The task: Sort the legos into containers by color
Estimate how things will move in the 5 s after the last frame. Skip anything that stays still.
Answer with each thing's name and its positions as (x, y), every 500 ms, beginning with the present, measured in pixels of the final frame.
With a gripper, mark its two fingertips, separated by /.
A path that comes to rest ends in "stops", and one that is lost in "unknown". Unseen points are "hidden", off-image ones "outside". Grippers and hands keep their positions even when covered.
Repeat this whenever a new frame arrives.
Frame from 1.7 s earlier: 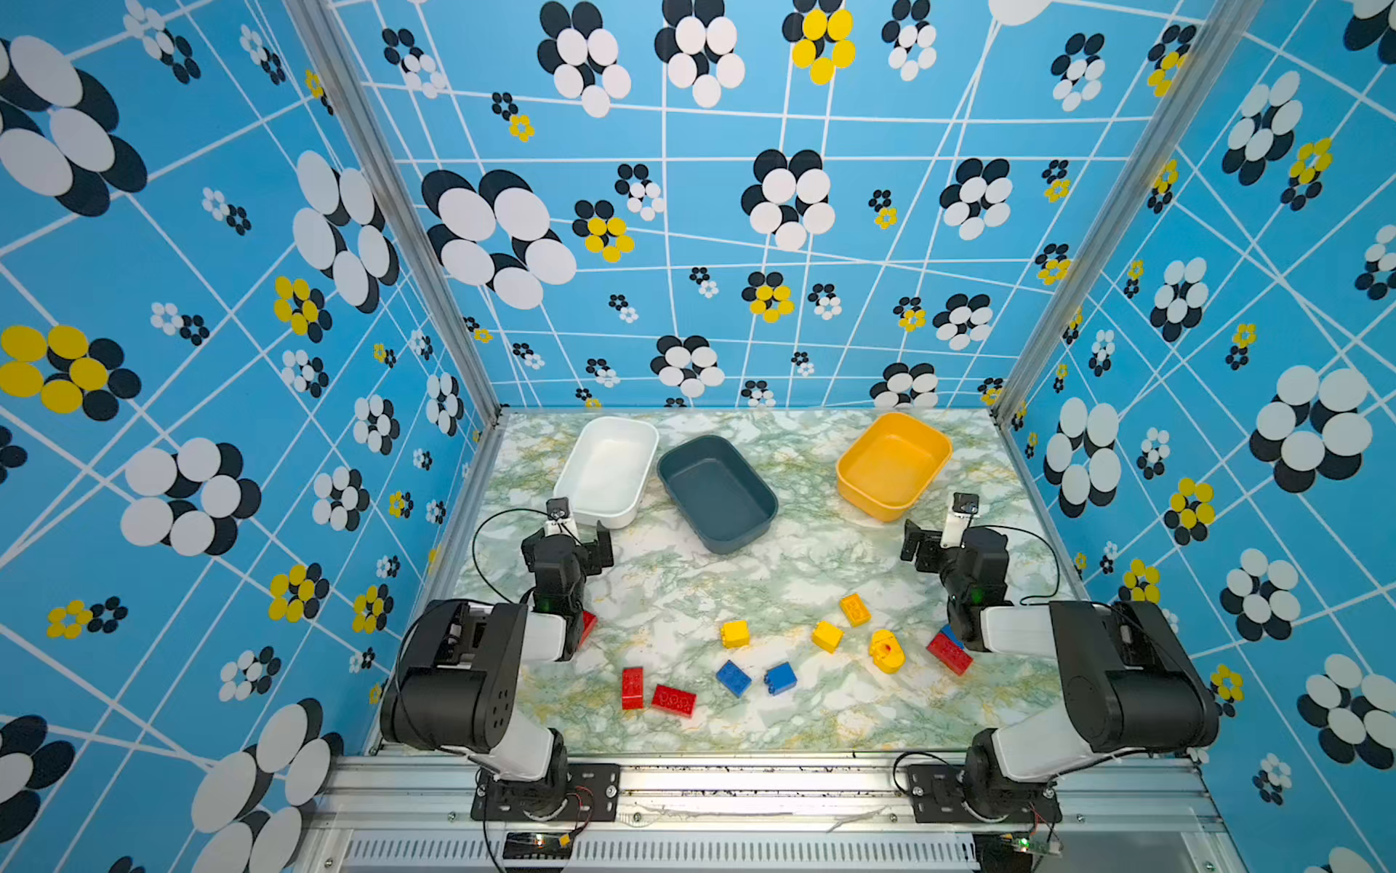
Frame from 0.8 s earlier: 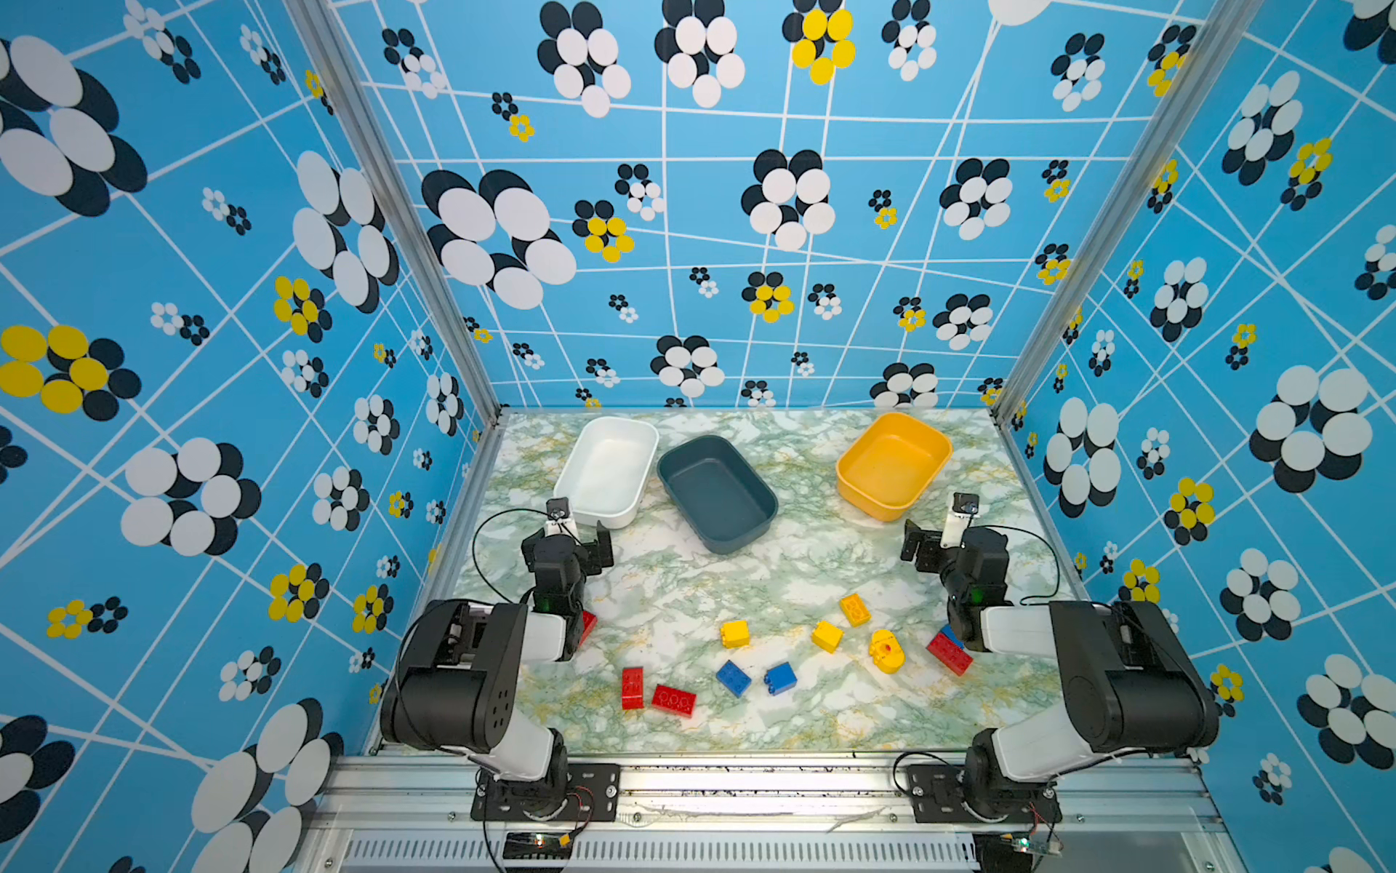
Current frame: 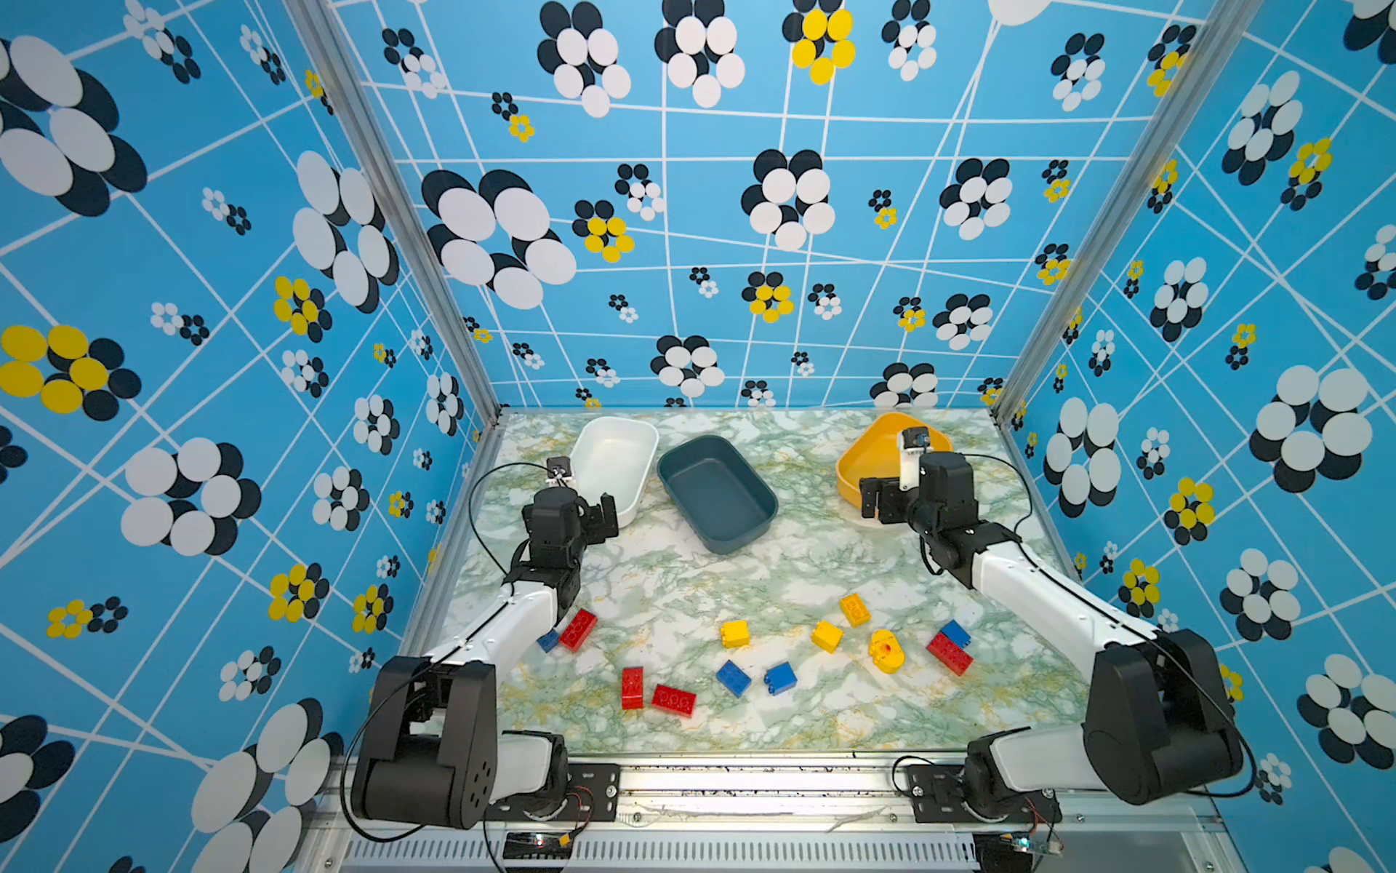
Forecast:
white plastic bin: (606, 471) (606, 471) (606, 471) (606, 471) (606, 471) (607, 472) (614, 482) (627, 499) (641, 511) stops
dark teal plastic bin: (718, 493) (718, 493) (720, 492) (735, 493) (756, 497) stops
robot's left gripper: (550, 500)/(605, 495) (579, 504)/(632, 499) (580, 513)/(633, 507) (581, 503)/(634, 496) (598, 475)/(649, 469) (618, 483)/(666, 478) (637, 509)/(680, 504) (670, 533)/(708, 530) (678, 542)/(721, 539) (640, 510)/(688, 496) (616, 516)/(663, 497)
robot's right gripper: (861, 482)/(913, 479) (761, 464)/(803, 454) (752, 482)/(773, 477) (773, 487)/(776, 486) (801, 501)/(808, 500) (804, 487)/(837, 484) (809, 480)/(843, 478) (808, 485)/(842, 482) (812, 485)/(845, 484) (795, 499)/(819, 499) (792, 498)/(802, 498)

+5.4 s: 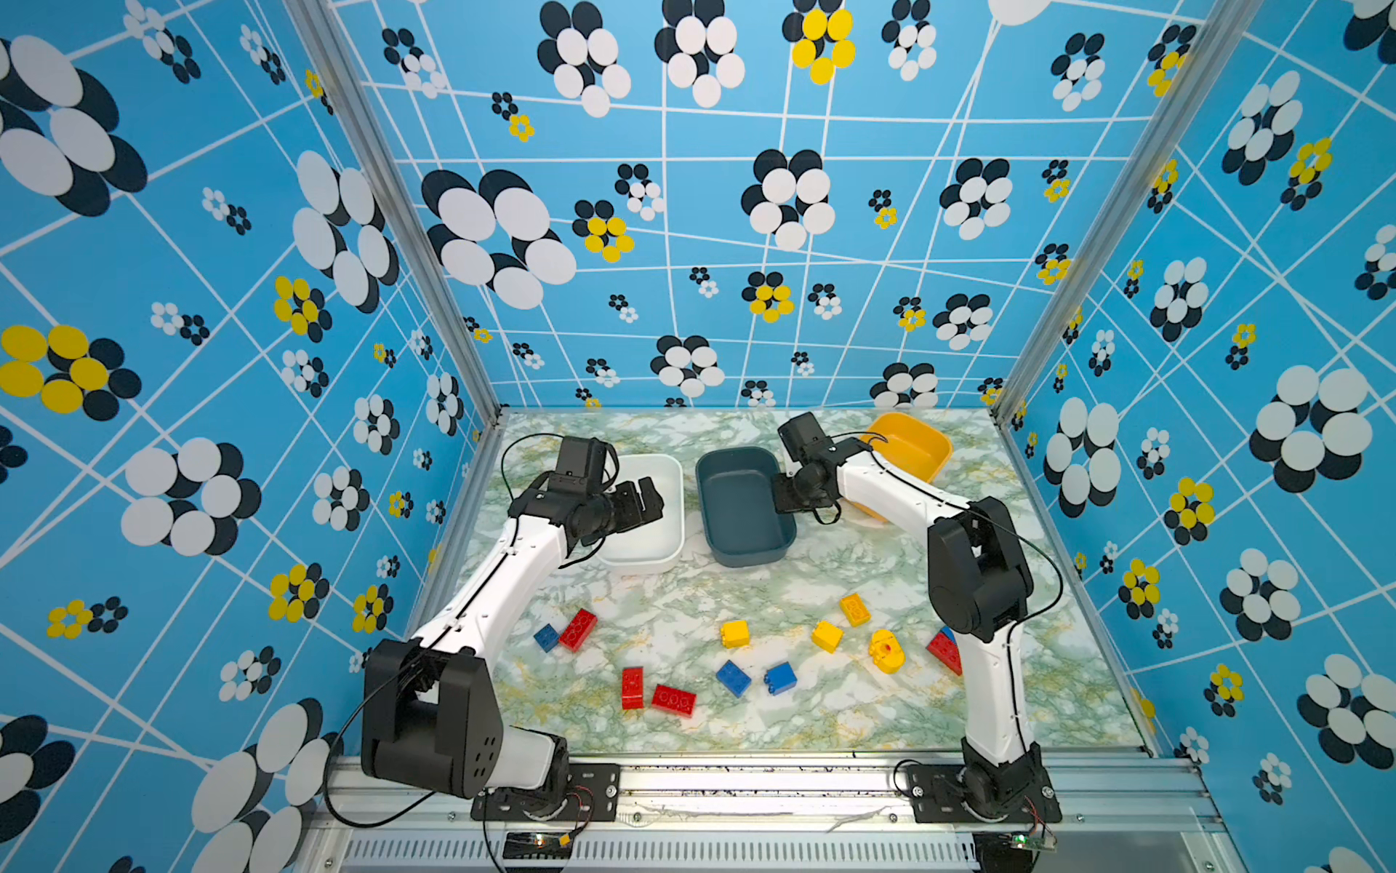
yellow plastic bin: (892, 465) (892, 465) (892, 465) (892, 465) (892, 465) (894, 466) (889, 471) (862, 482) (828, 495) (820, 503) (818, 505)
robot's right gripper: (783, 503)/(786, 503) (773, 507)/(775, 507) (768, 510)/(771, 510) (787, 482)/(808, 486) (902, 467)/(927, 478) (918, 491)/(939, 502) (922, 492)/(924, 493) (898, 498)/(900, 498) (861, 506)/(863, 506) (858, 514)/(860, 514) (852, 513)/(879, 516)

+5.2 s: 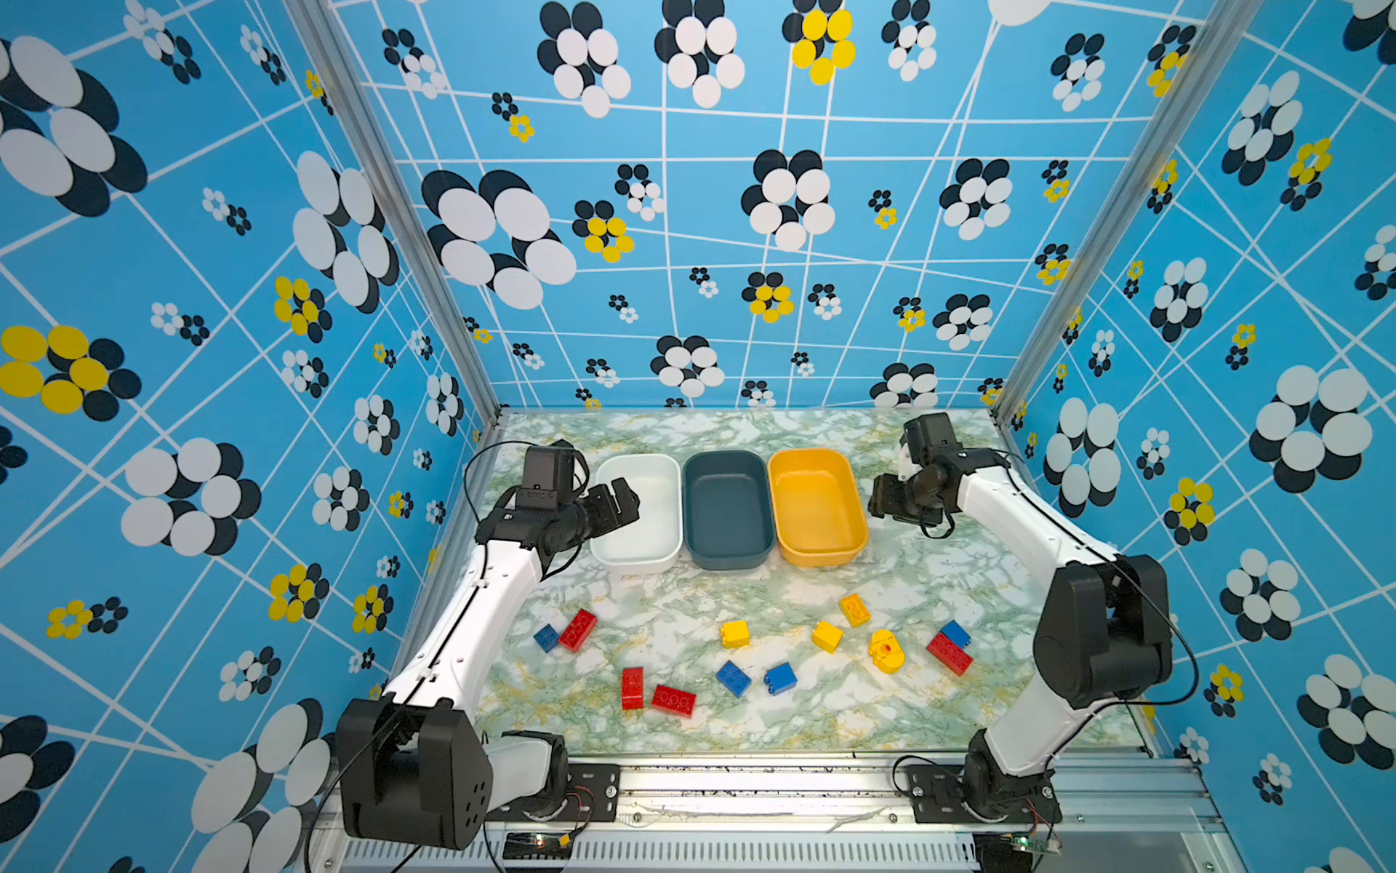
small blue lego brick: (955, 635) (955, 635) (955, 635) (955, 635) hidden hidden hidden hidden (816, 519) stops
robot's left gripper: (589, 519)/(637, 499) (590, 537)/(638, 517) (591, 554)/(639, 535) (590, 556)/(639, 537) (587, 559)/(636, 538) (586, 559)/(635, 539) (589, 565)/(638, 544) (592, 570)/(639, 547) (584, 590)/(631, 563) (569, 612)/(617, 579) (541, 629)/(585, 590)
robot's right gripper: (870, 508)/(902, 514) (924, 569)/(974, 596) (934, 620)/(980, 657) (939, 618)/(973, 648) (940, 630)/(968, 655) (942, 630)/(962, 648) (907, 539)/(928, 553) (823, 499)/(843, 506) (803, 509)/(831, 515) (801, 506)/(835, 512) (809, 505)/(846, 512)

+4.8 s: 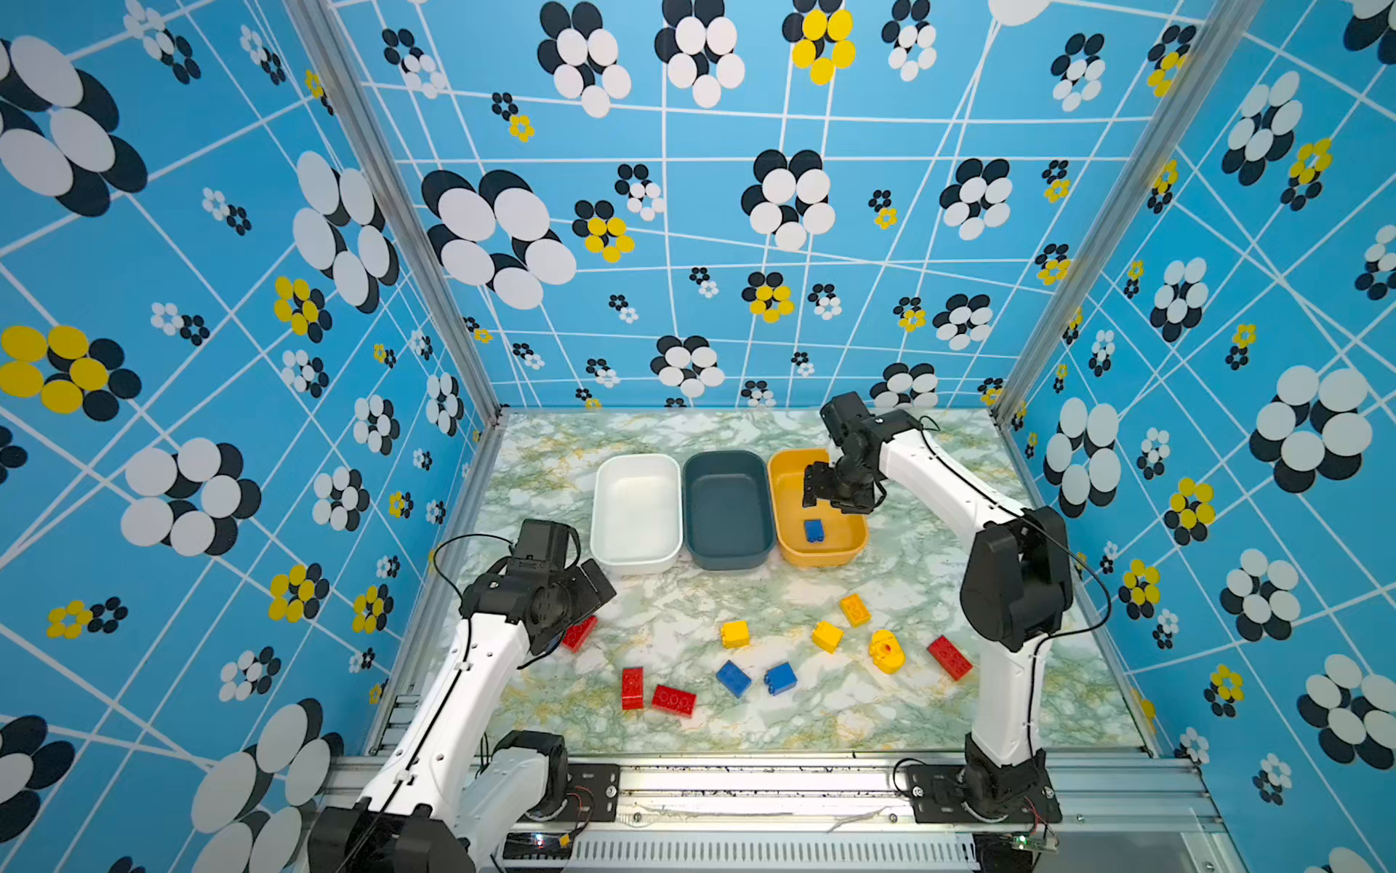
small blue lego brick: hidden hidden (548, 637) (548, 637) (548, 637) hidden hidden hidden (806, 507) (800, 537) (800, 546)
robot's left gripper: (555, 625)/(604, 587) (534, 647)/(569, 612) (531, 645)/(558, 619) (539, 637)/(553, 624) (537, 631)/(551, 618) (582, 570)/(598, 560) (677, 518)/(694, 512) (765, 487)/(781, 483) (802, 495)/(818, 493) (794, 509)/(819, 506) (792, 507)/(826, 502)
robot's right gripper: (805, 504)/(841, 510) (813, 526)/(850, 534) (818, 526)/(854, 535) (821, 530)/(858, 539) (822, 535)/(865, 547) (832, 551)/(881, 570) (846, 560)/(893, 583) (861, 563)/(908, 589) (872, 564)/(920, 591) (873, 580)/(922, 608) (872, 616)/(926, 635)

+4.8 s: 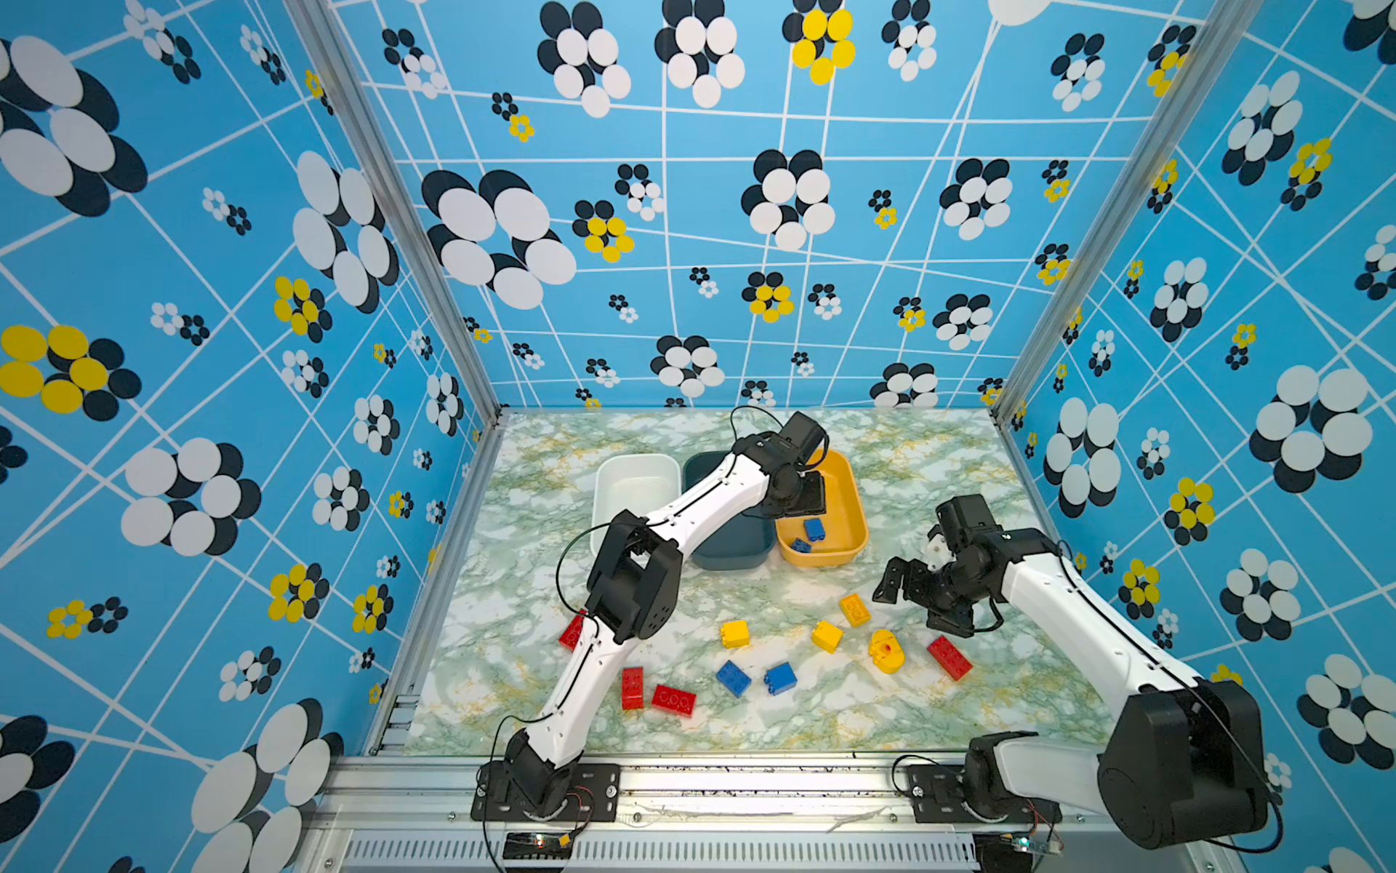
rounded yellow lego piece: (886, 650) (886, 650) (886, 650) (886, 650) (882, 634) (879, 624) hidden (739, 529) (734, 539) stops
robot's left gripper: (794, 508)/(823, 504) (785, 502)/(824, 496) (758, 514)/(799, 505) (742, 533)/(786, 523) (719, 544)/(767, 532) (670, 548)/(716, 530) (633, 569)/(679, 546) (622, 581)/(669, 557) (607, 593)/(656, 568) (586, 608)/(636, 579) (565, 632)/(613, 594)
robot's right gripper: (875, 599)/(926, 623) (866, 630)/(918, 639) (865, 647)/(909, 648) (866, 658)/(903, 658) (869, 657)/(896, 657) (837, 598)/(863, 598) (760, 553)/(785, 551) (719, 530)/(742, 527) (720, 545)/(744, 540) (718, 546)/(748, 539) (725, 536)/(771, 527)

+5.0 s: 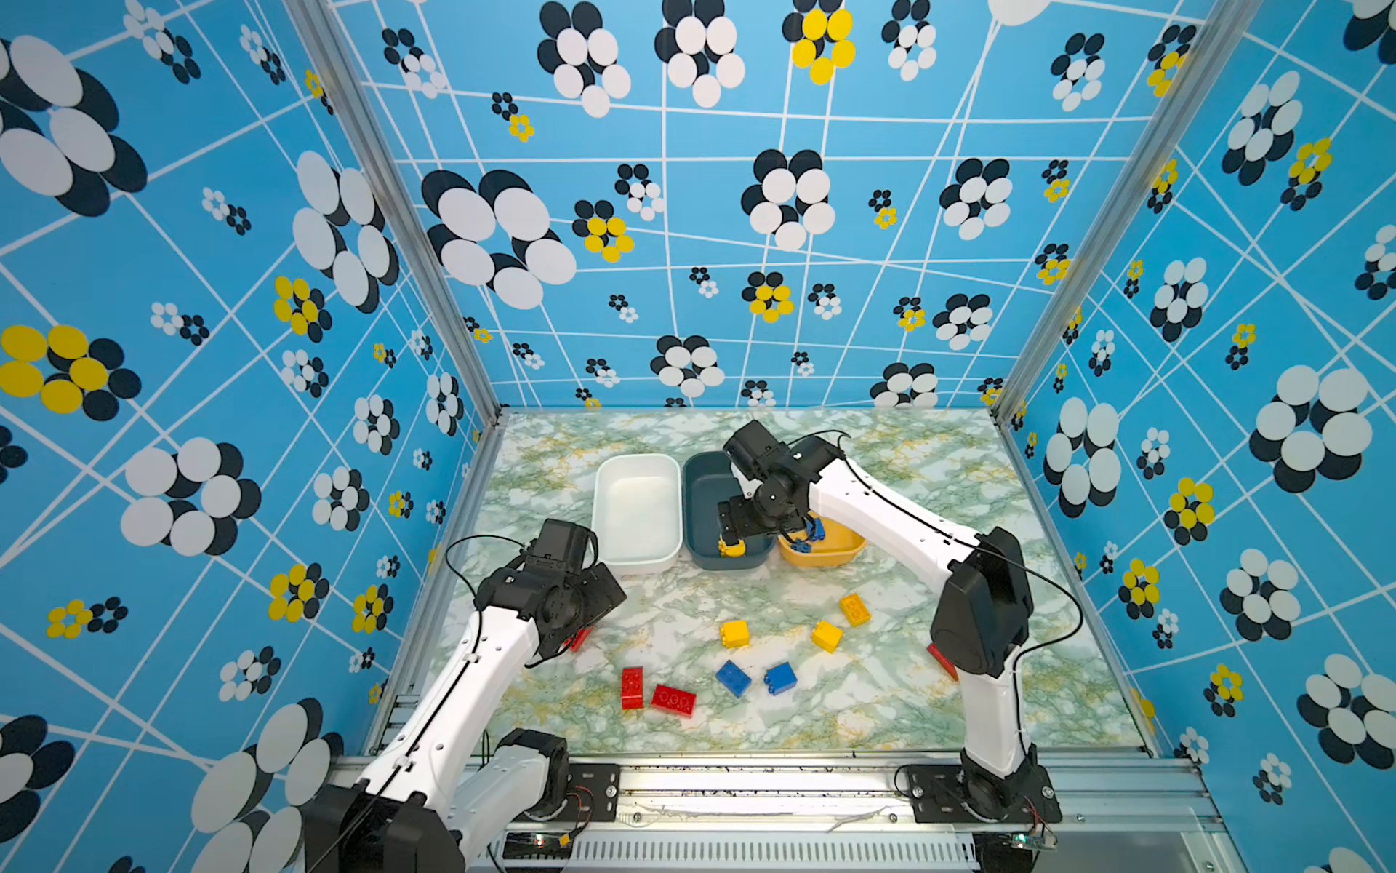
long red lego brick: (578, 631) hidden hidden hidden hidden hidden hidden hidden (641, 537) stops
robot's left gripper: (565, 632)/(613, 594) (555, 658)/(597, 614) (560, 650)/(597, 605) (566, 645)/(591, 615) (563, 631)/(589, 600) (585, 538)/(617, 515) (615, 521)/(646, 504) (623, 525)/(654, 510) (619, 528)/(659, 508) (615, 518)/(663, 495) (617, 521)/(665, 498)
robot's right gripper: (725, 536)/(771, 527) (739, 542)/(792, 532) (750, 544)/(804, 537) (756, 542)/(810, 537) (764, 548)/(818, 545) (790, 570)/(845, 576) (811, 575)/(866, 588) (819, 573)/(875, 588) (838, 587)/(893, 607) (895, 600)/(944, 642) (925, 615)/(967, 665)

